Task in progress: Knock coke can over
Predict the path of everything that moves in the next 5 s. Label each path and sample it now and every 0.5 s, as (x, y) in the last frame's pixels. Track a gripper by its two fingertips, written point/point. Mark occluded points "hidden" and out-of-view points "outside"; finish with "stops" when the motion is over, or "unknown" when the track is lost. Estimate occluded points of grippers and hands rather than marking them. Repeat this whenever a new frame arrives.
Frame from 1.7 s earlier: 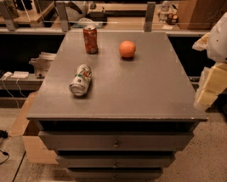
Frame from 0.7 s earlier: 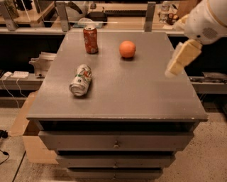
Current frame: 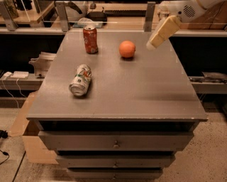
robot gripper: (150, 47)/(159, 15) (135, 44)/(148, 15) (121, 42)/(137, 15) (105, 39)/(123, 15) (91, 39)/(107, 16) (80, 39)/(95, 17) (77, 39)/(90, 18) (76, 39)/(88, 20) (75, 40)/(87, 21) (75, 41)/(87, 21) (76, 42)/(88, 23)

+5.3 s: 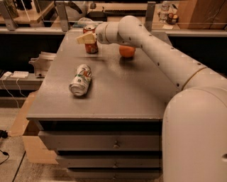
red coke can: (91, 39) (92, 39) (94, 34) (94, 25) (97, 25) (100, 29) (100, 31) (95, 31) (91, 34) (89, 40) (88, 45)
robot gripper: (77, 41)/(89, 24) (81, 37)/(88, 28) (85, 32)/(90, 26) (84, 25)/(89, 16) (87, 28)/(90, 16) (92, 35)/(92, 20) (93, 38)/(91, 22) (90, 40)/(85, 24) (88, 44)/(81, 29) (88, 50)/(78, 35) (88, 55)/(77, 40)

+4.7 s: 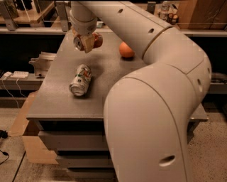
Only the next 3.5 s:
red coke can: (88, 42) (88, 47) (88, 52) (88, 53) (88, 53) (88, 53) (86, 54) (84, 52)
robot gripper: (87, 52)/(77, 37) (88, 57)/(77, 42) (88, 61)/(77, 46) (88, 62)/(78, 47) (89, 63)/(78, 48) (91, 64)/(76, 45) (96, 65)/(70, 38) (96, 65)/(70, 38)

